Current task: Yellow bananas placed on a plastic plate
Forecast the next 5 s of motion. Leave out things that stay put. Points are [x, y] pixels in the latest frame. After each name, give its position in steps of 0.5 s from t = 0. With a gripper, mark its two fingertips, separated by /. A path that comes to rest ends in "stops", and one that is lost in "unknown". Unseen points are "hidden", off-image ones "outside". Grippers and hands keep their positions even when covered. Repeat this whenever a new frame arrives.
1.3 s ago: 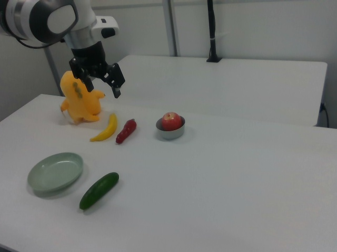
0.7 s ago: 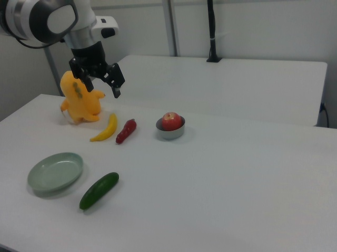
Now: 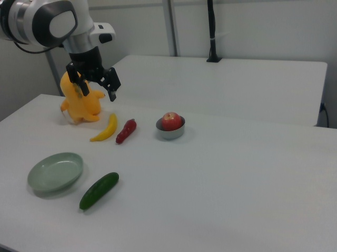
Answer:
yellow banana: [107, 131] [107, 131] [107, 131] [107, 131] [107, 131] [107, 131] [107, 131] [106, 129] [97, 116] [85, 112] [67, 131]
gripper: [113, 100]/[89, 95] [110, 87]/[88, 82] [109, 93]/[90, 88] [112, 109]/[95, 105] [114, 119]/[97, 115] [116, 129]/[99, 125] [115, 132]/[105, 130] [113, 130]/[107, 129] [109, 110]/[103, 109] [93, 108]/[87, 108] [69, 125]/[63, 124]

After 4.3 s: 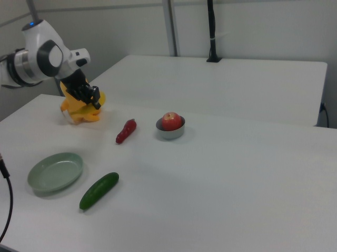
yellow banana: [91, 107] [72, 125] [54, 144] [48, 156] [49, 165] [53, 169] [57, 173] [60, 175] stops
gripper: [99, 108]/[93, 107] [76, 117]/[70, 117] [59, 146]/[52, 144] [51, 165]/[46, 163] [51, 171]/[47, 167] [58, 172]/[52, 165] [57, 171]/[49, 161] [54, 144]/[48, 133] [61, 107]/[56, 95] [78, 100]/[67, 89] [101, 94]/[77, 87]

